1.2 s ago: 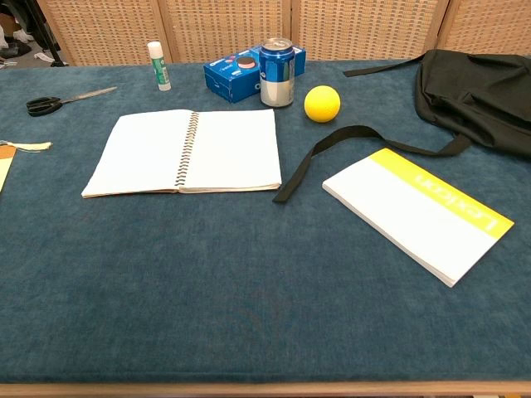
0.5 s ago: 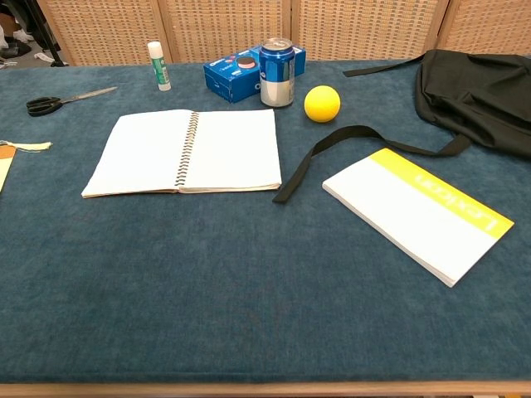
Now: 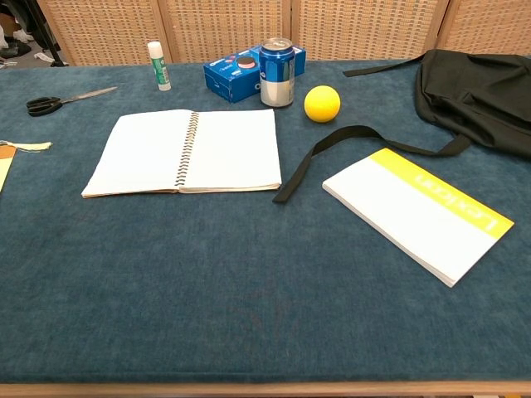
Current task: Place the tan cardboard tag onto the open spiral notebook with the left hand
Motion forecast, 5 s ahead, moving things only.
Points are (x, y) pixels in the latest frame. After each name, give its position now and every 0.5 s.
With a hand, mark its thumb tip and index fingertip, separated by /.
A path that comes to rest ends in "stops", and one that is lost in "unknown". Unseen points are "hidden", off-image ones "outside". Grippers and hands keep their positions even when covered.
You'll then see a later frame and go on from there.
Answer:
tan cardboard tag: (4, 164) (4, 164) (4, 164) (4, 164) (4, 164) (3, 156) (8, 103) (80, 38) (188, 78) (215, 123) (221, 142)
left robot hand: outside (0, 175)/(12, 161) (0, 189)/(16, 174) (0, 197)/(17, 181) (3, 198)/(20, 175) (2, 176)/(20, 150) (18, 114)/(35, 77) (82, 62)/(111, 30) (174, 100)/(211, 83) (187, 145)/(240, 122) (184, 169)/(250, 132)

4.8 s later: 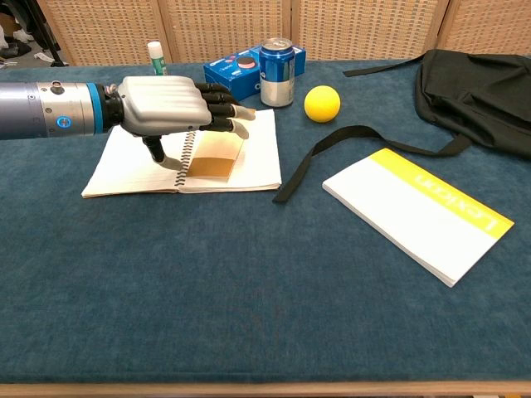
tan cardboard tag: (221, 142) (221, 142) (221, 142) (221, 142) (220, 142) (221, 146) (220, 150) (214, 150) stops
left robot hand: (182, 167)/(248, 138) (187, 172)/(252, 124) (192, 172)/(238, 115) (216, 176)/(248, 119) (223, 183)/(249, 130) (231, 182)/(251, 132) (237, 180)/(249, 131) (234, 177)/(240, 127) (233, 171)/(238, 122) (230, 166)/(237, 114) (219, 151)/(231, 91)

